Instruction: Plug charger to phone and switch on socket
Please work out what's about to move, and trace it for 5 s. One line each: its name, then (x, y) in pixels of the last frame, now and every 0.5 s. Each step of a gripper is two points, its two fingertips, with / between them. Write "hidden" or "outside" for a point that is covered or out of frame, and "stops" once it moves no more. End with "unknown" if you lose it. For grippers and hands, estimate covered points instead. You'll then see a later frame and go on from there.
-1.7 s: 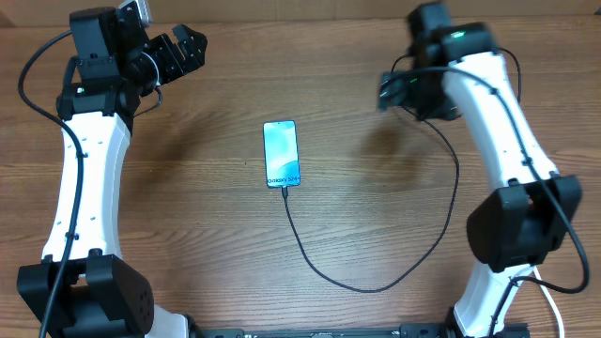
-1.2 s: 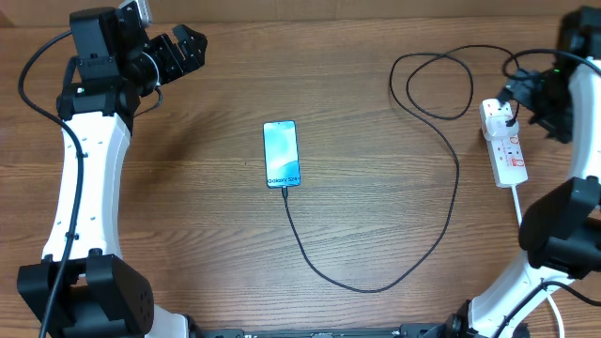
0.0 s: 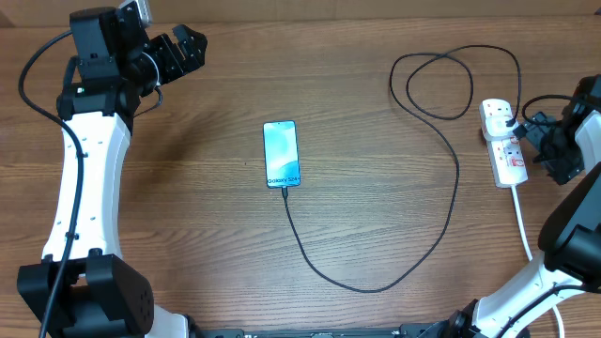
robot's right gripper: (521, 141)/(552, 173) (523, 135)/(554, 168) (518, 141)/(548, 173) (516, 143)/(544, 176) (508, 150)/(538, 182) (501, 142)/(539, 167) (502, 137)/(540, 161) (504, 136)/(542, 160) (504, 136)/(543, 159) (557, 86)/outside (488, 71)/(553, 80)

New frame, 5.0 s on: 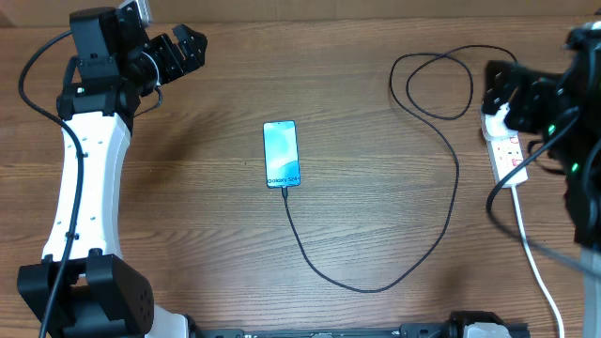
robot's left gripper: (169, 60)/(205, 40) (169, 60)/(205, 40) (169, 60)/(205, 40) (169, 60)/(205, 40) (169, 60)/(205, 40) (169, 60)/(205, 40) (169, 60)/(205, 40) (157, 73)/(204, 57) (174, 127)/(219, 122) (187, 174)/(229, 174) (189, 198)/(230, 199)
robot's right gripper: (488, 71)/(553, 80) (427, 117)/(476, 119) (397, 164)/(440, 151) (389, 207)/(429, 192) (396, 210)/(437, 196) (406, 201)/(453, 184) stops

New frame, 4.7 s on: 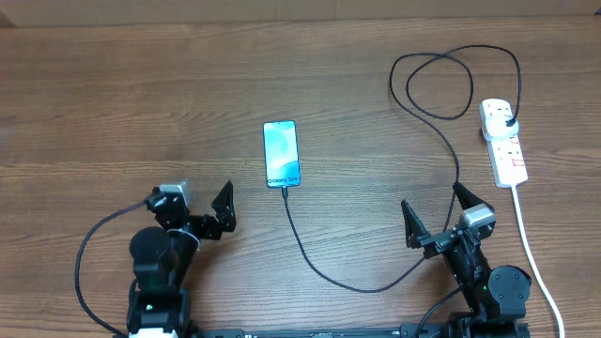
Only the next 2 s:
robot's left gripper: (188, 184)/(230, 184) (184, 205)/(226, 204) (165, 197)/(215, 199) stops

